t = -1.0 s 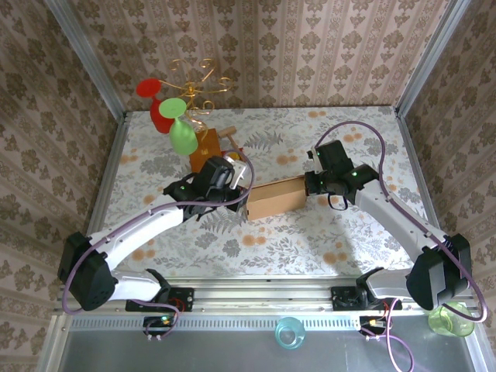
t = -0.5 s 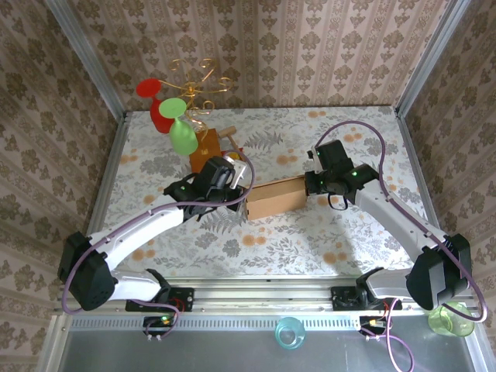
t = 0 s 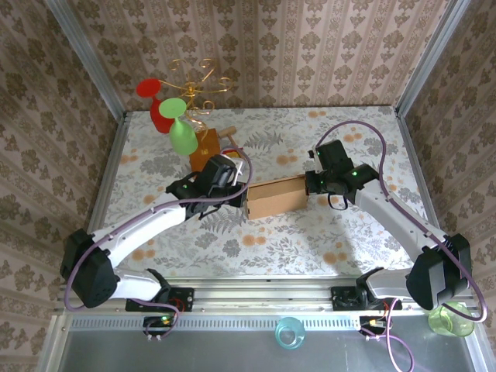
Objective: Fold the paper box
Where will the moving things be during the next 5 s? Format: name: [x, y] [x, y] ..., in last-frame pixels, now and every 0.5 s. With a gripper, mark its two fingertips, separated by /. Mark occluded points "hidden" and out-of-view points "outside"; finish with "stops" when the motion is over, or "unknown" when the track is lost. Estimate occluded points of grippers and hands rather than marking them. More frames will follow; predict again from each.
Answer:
robot's left gripper: [245, 191]/[245, 192] [246, 187]/[246, 187] [247, 184]/[247, 184] [248, 186]/[248, 186] [248, 188]/[249, 188] [252, 189]/[252, 189] [252, 189]/[252, 189] [252, 190]/[252, 190] [244, 193]/[256, 195] [237, 190]/[250, 188] [244, 191]/[253, 187]
robot's right gripper: [309, 182]/[309, 182] [309, 181]/[309, 181] [310, 181]/[310, 181] [311, 183]/[311, 183] [312, 184]/[312, 184] [306, 181]/[320, 182] [319, 183]/[326, 198] [312, 181]/[313, 198] [313, 181]/[313, 192] stops

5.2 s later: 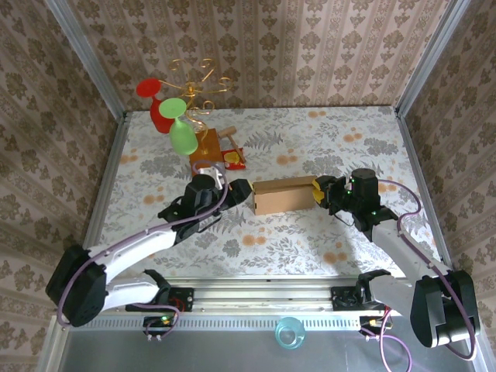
robot's left gripper: [241, 189]/[250, 184] [248, 193]/[257, 188] [252, 193]/[256, 190] [243, 187]/[252, 183] [253, 186]/[255, 185] [256, 204]/[261, 204] [242, 208]/[254, 206] [162, 210]/[184, 198] [128, 222]/[152, 204] [139, 195]/[165, 189] [140, 182]/[167, 178]
robot's right gripper: [313, 182]/[313, 190] [313, 184]/[313, 189] [312, 185]/[312, 187] [312, 185]/[312, 187] [314, 184]/[314, 186] [318, 202]/[319, 206] [324, 205]/[333, 219] [349, 188]/[372, 203] [347, 181]/[375, 188] [336, 174]/[363, 177] [335, 173]/[362, 175]

